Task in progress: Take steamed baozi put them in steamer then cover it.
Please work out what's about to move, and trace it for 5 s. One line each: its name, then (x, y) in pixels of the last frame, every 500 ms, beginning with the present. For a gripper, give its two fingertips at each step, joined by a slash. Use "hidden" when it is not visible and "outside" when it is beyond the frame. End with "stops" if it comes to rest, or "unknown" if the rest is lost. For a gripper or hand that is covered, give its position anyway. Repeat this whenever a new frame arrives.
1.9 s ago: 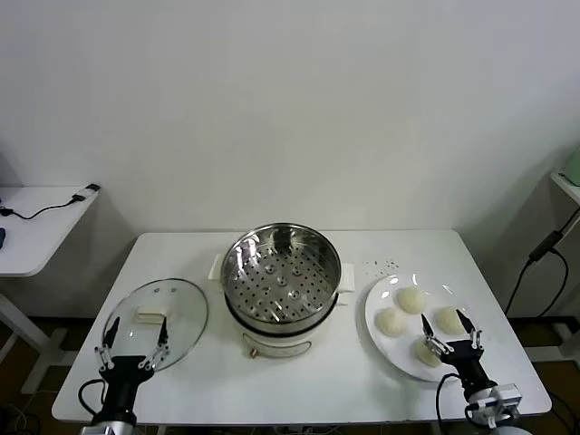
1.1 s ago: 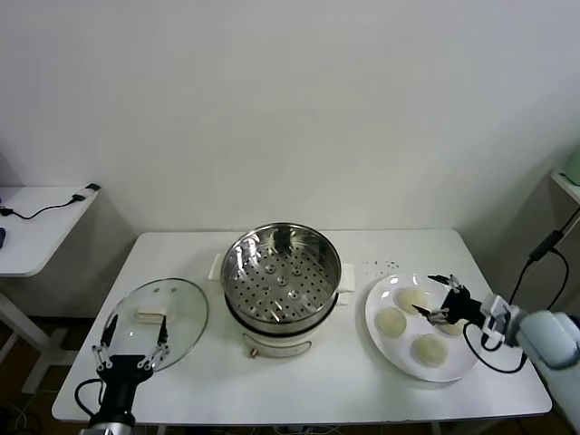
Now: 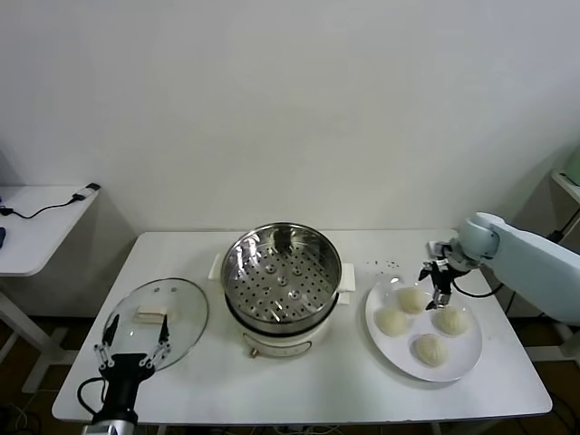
white baozi: (412, 300) (412, 300) (411, 297) (404, 281) (360, 223) (307, 218) (291, 242) (286, 254) stops
robot's left gripper: (117, 316)/(163, 316) (116, 316)/(161, 316) (112, 320)/(158, 320) (112, 325)/(159, 326) (112, 327)/(159, 328) stops
robot's right gripper: (419, 281)/(425, 309) (412, 287)/(419, 315) (410, 286)/(415, 310) (394, 258)/(404, 282) (337, 206)/(359, 225) (280, 222)/(310, 227) (271, 249)/(300, 248) (271, 256)/(301, 254) (273, 246)/(306, 246) (311, 211)/(341, 231) (384, 240)/(395, 271)

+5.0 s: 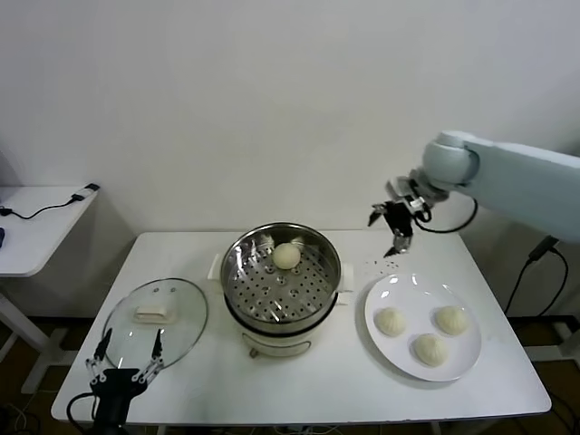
white baozi: (391, 322) (391, 322) (391, 322) (390, 305) (388, 278) (386, 250) (331, 238) (285, 240) (273, 257) (261, 275) (256, 282)
robot's right gripper: (384, 240)/(395, 271) (401, 292)/(408, 323) (392, 305)/(399, 336) (388, 308)/(393, 333) (391, 301)/(396, 326) (385, 235)/(389, 260) (319, 209)/(322, 234) (268, 246)/(271, 271) (257, 266)/(260, 293) (263, 256)/(267, 287) (334, 241)/(344, 274)

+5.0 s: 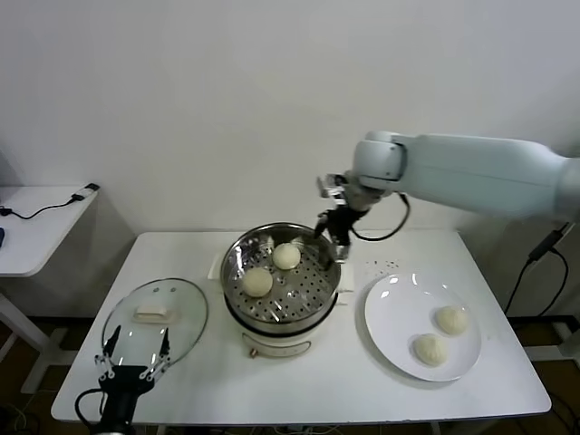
white baozi: (430, 350) (430, 350) (430, 350) (429, 347) (428, 343) (397, 270) (333, 243) (295, 275) (288, 293) (287, 304) (286, 306)
robot's left gripper: (119, 327)/(164, 329) (117, 329)/(163, 331) (119, 331)/(164, 333) (118, 334)/(164, 336) (119, 333)/(164, 335) (120, 334)/(166, 337) (121, 337)/(166, 339) stops
robot's right gripper: (334, 241)/(344, 274) (401, 286)/(413, 320) (421, 323)/(434, 357) (424, 333)/(436, 365) (423, 326)/(434, 353) (383, 252)/(404, 273) (308, 233)/(337, 244) (275, 280)/(307, 281) (272, 309)/(304, 307) (270, 300)/(308, 297) (310, 233)/(343, 251)

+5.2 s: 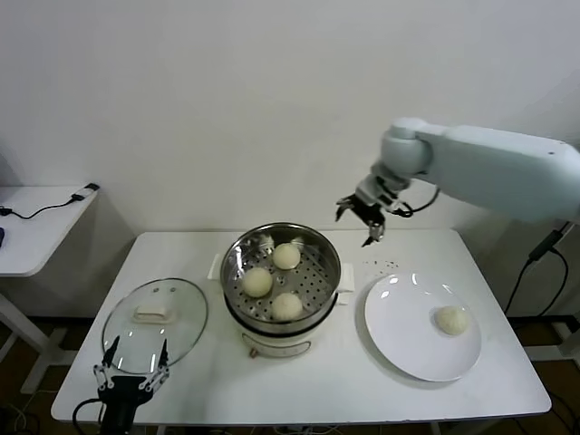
white baozi: (451, 320) (451, 320) (451, 320) (451, 320) (445, 311) (421, 282) (377, 276) (334, 269) (309, 272) (311, 277) (311, 277)
robot's left gripper: (118, 337)/(164, 340) (121, 339)/(165, 342) (122, 342)/(166, 345) (121, 343)/(166, 347) (122, 342)/(166, 346) (128, 336)/(173, 340) (137, 331)/(180, 336) (140, 330)/(183, 336) (140, 328)/(183, 334) stops
robot's right gripper: (346, 219)/(370, 246) (429, 261)/(441, 292) (451, 297)/(460, 329) (449, 305)/(458, 336) (446, 305)/(453, 332) (415, 253)/(420, 279) (345, 209)/(350, 235) (313, 238)/(318, 264) (310, 260)/(316, 286) (309, 258)/(316, 288) (312, 239)/(317, 269)

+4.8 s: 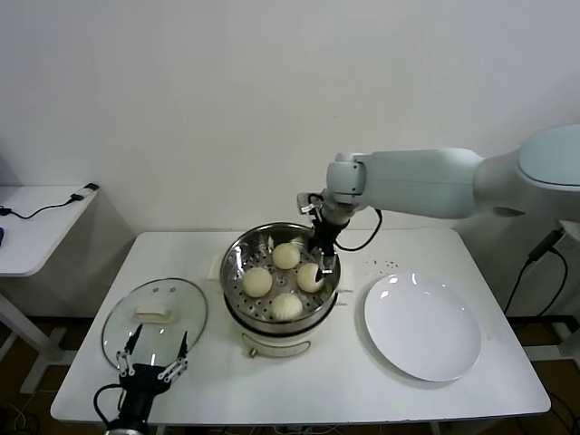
glass lid with white handle: (155, 325) (155, 325) (155, 325) (155, 325) (155, 325) (155, 325) (155, 325) (152, 324) (145, 321) (126, 307) (121, 285)
robot's left gripper: (141, 326)/(183, 333) (136, 323)/(179, 330) (132, 321)/(176, 328) (120, 314)/(161, 328) (141, 308)/(156, 332) (149, 303)/(153, 325) (146, 291)/(149, 312) (148, 288)/(152, 303) (146, 292)/(147, 294) (122, 276)/(123, 278) (102, 243)/(104, 245)
robot's right gripper: (311, 250)/(318, 280) (308, 220)/(309, 252) (324, 194)/(308, 222) (368, 203)/(343, 219) (417, 248)/(389, 256) (438, 267)/(408, 274) (450, 279)/(419, 286) (449, 285)/(419, 292) (450, 287)/(420, 294) (452, 283)/(422, 290) (448, 276)/(418, 284)

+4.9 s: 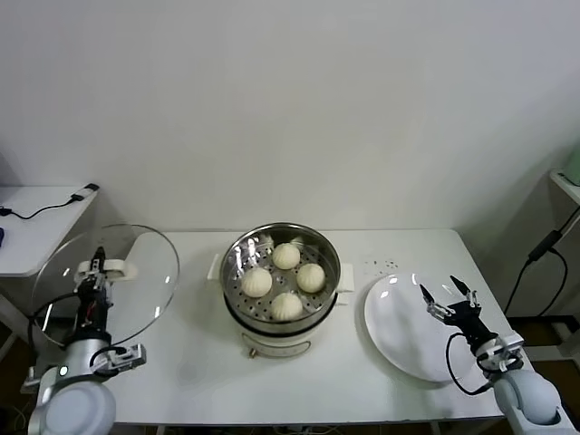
glass lid with white handle: (106, 287) (182, 274) (257, 261) (265, 265) (274, 269) (280, 272) stops
robot's left gripper: (98, 250)/(100, 252) (167, 224)/(168, 226) (245, 224)/(246, 226) (275, 231)/(275, 233) (276, 236)/(276, 238) (276, 237)/(276, 240) (273, 235)/(275, 248) (251, 234)/(261, 261) (189, 254)/(217, 277) (128, 280)/(171, 286) (107, 303)/(150, 301)
robot's right gripper: (450, 277)/(420, 286) (441, 272)/(412, 281) (444, 275)/(414, 283) (444, 276)/(415, 286) (443, 277)/(414, 287) (443, 279)/(414, 289) (444, 278)/(415, 288) (447, 278)/(418, 288) (448, 276)/(418, 284) (440, 279)/(409, 287) (436, 280)/(405, 287)

